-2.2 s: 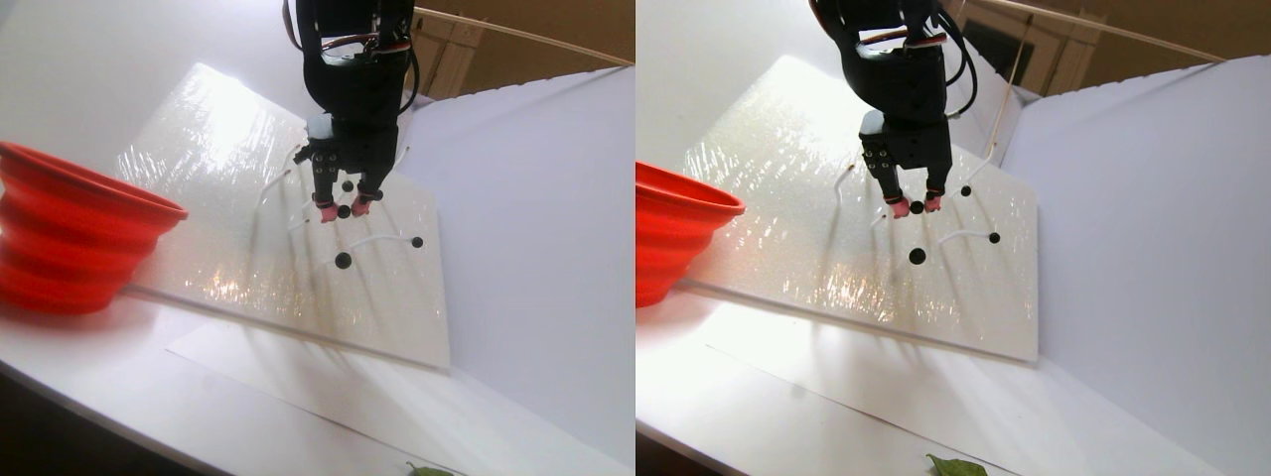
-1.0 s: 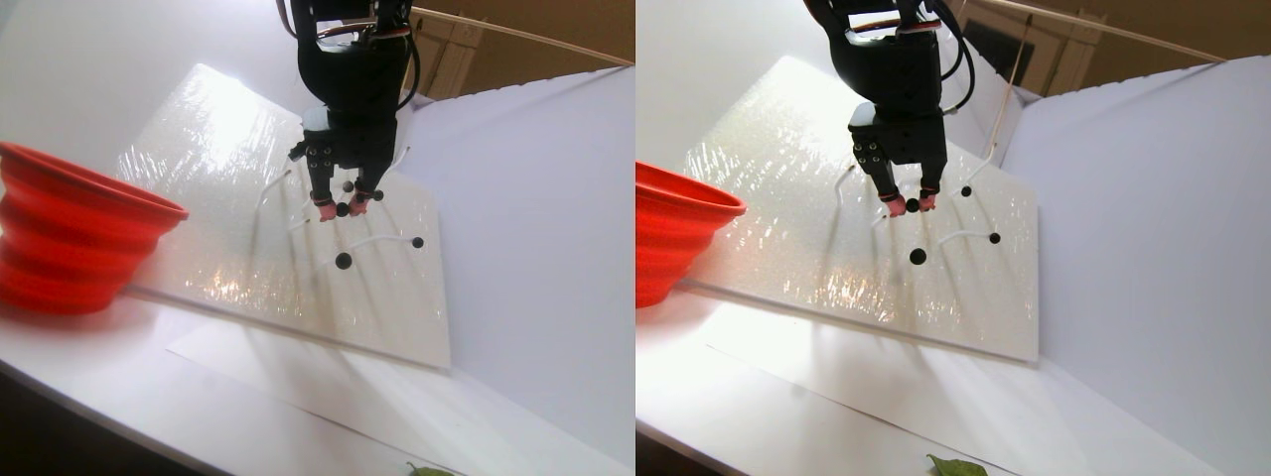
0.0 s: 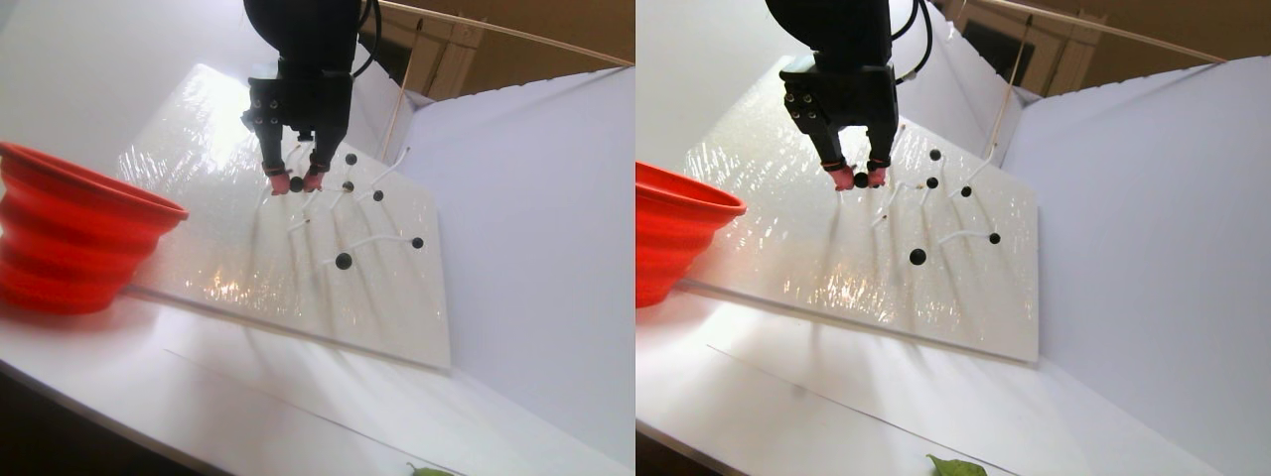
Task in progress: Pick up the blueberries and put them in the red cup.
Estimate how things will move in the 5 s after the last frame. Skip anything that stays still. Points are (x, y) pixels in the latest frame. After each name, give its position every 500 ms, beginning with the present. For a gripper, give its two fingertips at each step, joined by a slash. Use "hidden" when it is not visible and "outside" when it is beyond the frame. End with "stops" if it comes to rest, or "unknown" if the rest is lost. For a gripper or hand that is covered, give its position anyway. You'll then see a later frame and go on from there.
blueberry: (296, 184) (250, 167) (212, 161) (174, 156) hidden hidden hidden hidden hidden hidden hidden
black gripper with pink fingertips: (282, 188)/(310, 184) (234, 169)/(264, 169) (196, 162)/(228, 165) (157, 156)/(192, 161) (141, 153)/(185, 161) (176, 142)/(218, 150) (209, 136)/(250, 143) (238, 133)/(279, 137) (268, 130)/(308, 132) (292, 156)/(331, 156) (310, 177)/(348, 175)

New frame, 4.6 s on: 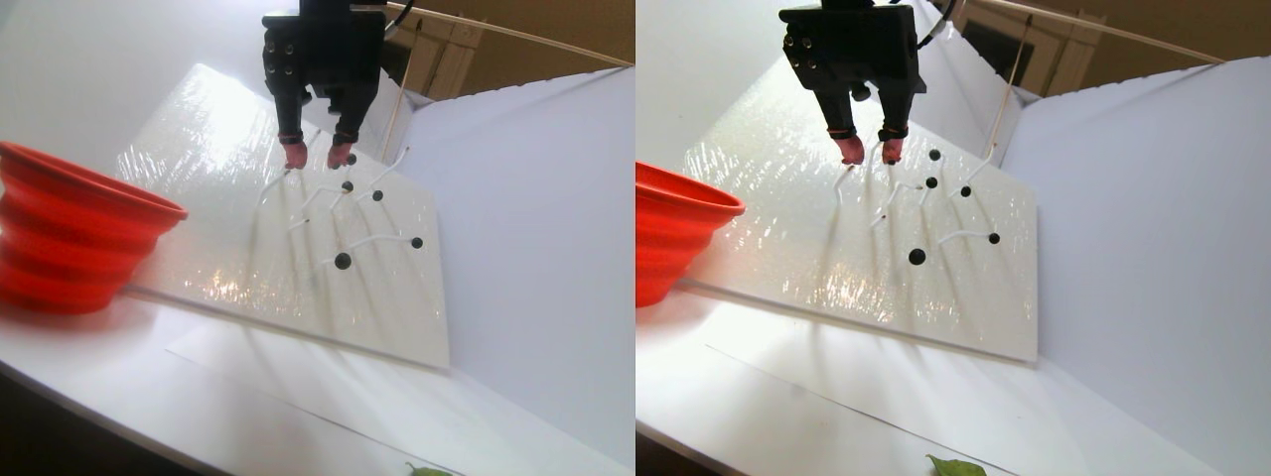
black gripper with pink fingertips: (296, 163)/(336, 163) (314, 180)/(352, 178) (326, 194)/(364, 190) (328, 210)/(367, 206) (330, 220)/(367, 216) (330, 236)/(367, 230) (328, 252)/(367, 246) (328, 255)/(367, 250) (329, 258)/(367, 254) stops

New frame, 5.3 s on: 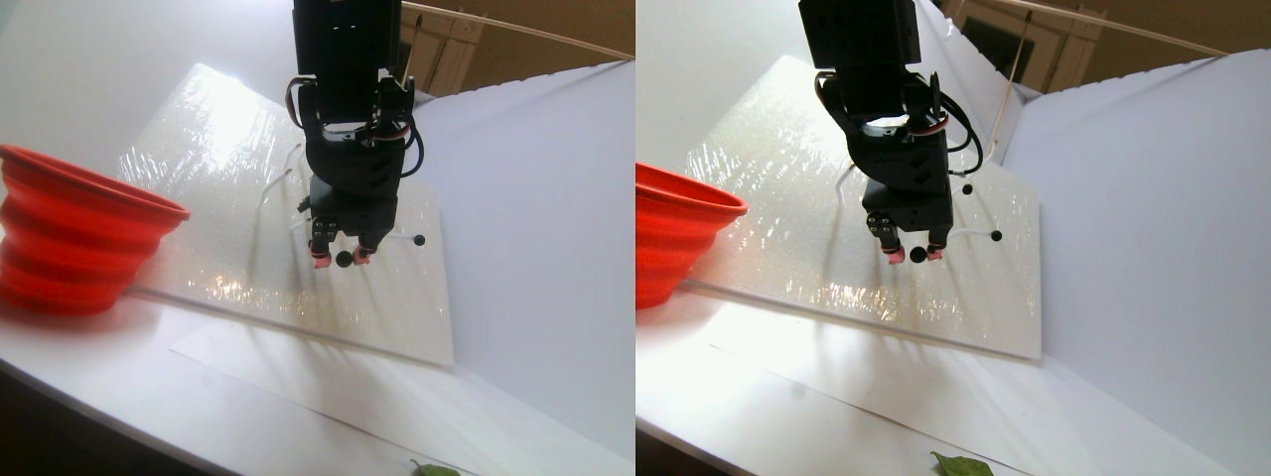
blueberry: (344, 258) (345, 257) (346, 258) (346, 263) (343, 250) (327, 241) (294, 227) (252, 214) (213, 194) (173, 182) hidden
black gripper with pink fingertips: (322, 264)/(361, 260) (328, 263)/(360, 259) (332, 264)/(360, 260) (332, 269)/(361, 265) (329, 256)/(357, 251) (313, 247)/(343, 243) (278, 231)/(310, 228) (236, 216)/(270, 216) (193, 196)/(232, 198) (153, 180)/(195, 188) (122, 176)/(166, 188)

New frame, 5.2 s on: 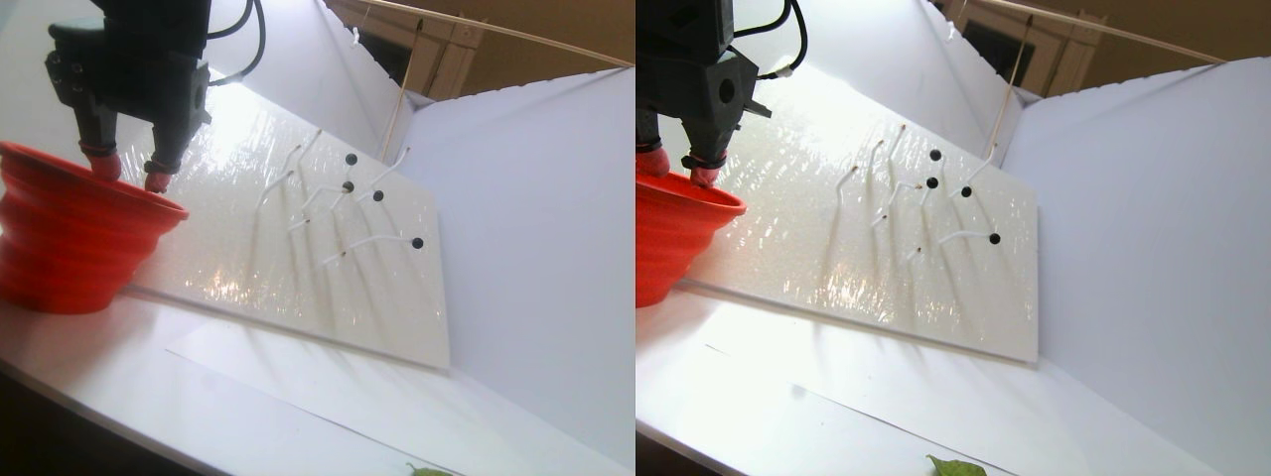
black gripper with pink fingertips: (109, 175)/(155, 188) (144, 155)/(190, 166) (179, 135)/(224, 143) (215, 124)/(259, 130) (251, 114)/(293, 117) (278, 111)/(319, 112) (293, 120)/(331, 120) (308, 129)/(344, 127) (319, 134)/(352, 132) (326, 141)/(357, 139) (331, 149)/(361, 146)

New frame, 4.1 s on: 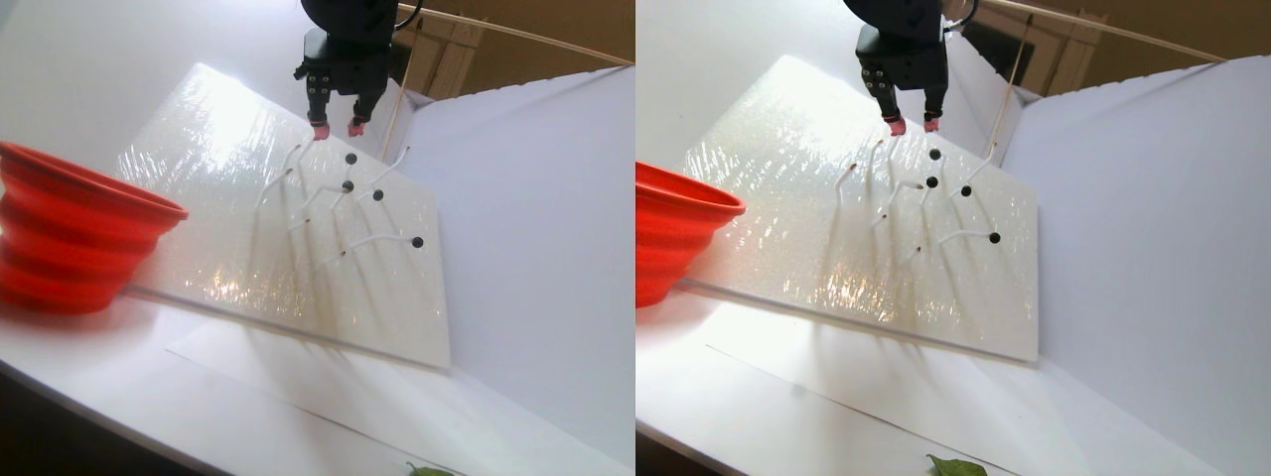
blueberry: (352, 159) (352, 159) (352, 159) (352, 159) (352, 159) (352, 159) (353, 157) (355, 157) (354, 166) (340, 157) (320, 147)
black gripper with pink fingertips: (322, 135)/(353, 133) (327, 143)/(358, 140) (332, 150)/(362, 147) (336, 157)/(365, 153) (337, 158)/(365, 154) (339, 160)/(365, 154) (341, 161)/(365, 155) (343, 161)/(365, 155) (342, 172)/(365, 166) (328, 161)/(352, 155) (308, 153)/(332, 147)

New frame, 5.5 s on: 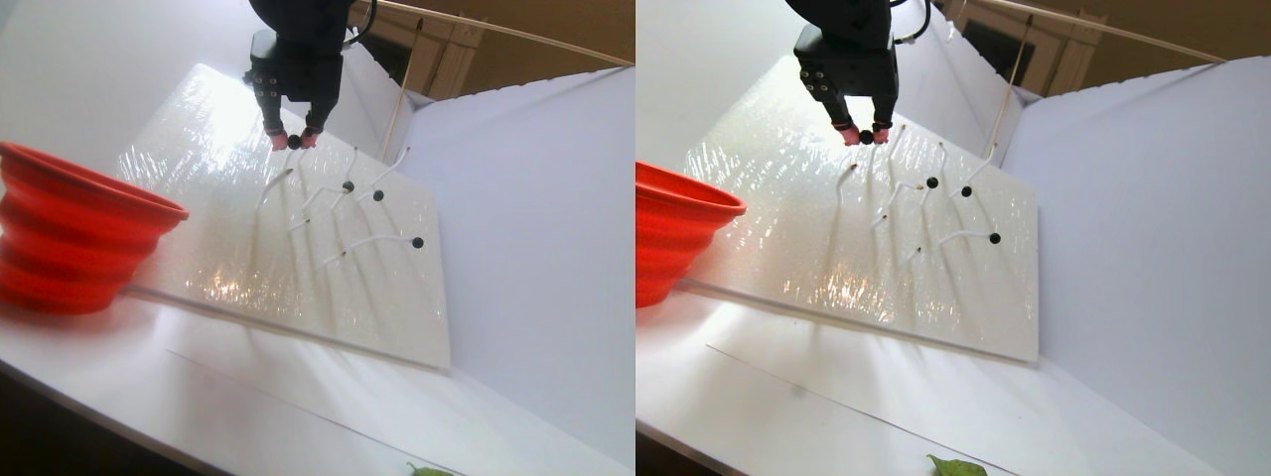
blueberry: (294, 141) (256, 140) (218, 139) (177, 135) hidden hidden hidden hidden hidden hidden hidden
black gripper with pink fingertips: (282, 145)/(306, 143) (242, 142)/(270, 143) (203, 139)/(234, 143) (159, 133)/(195, 141) (151, 145)/(195, 153) (191, 135)/(231, 140) (230, 125)/(268, 127) (266, 126)/(301, 124) (291, 140)/(323, 136) (305, 149)/(336, 145) (320, 157)/(350, 153)

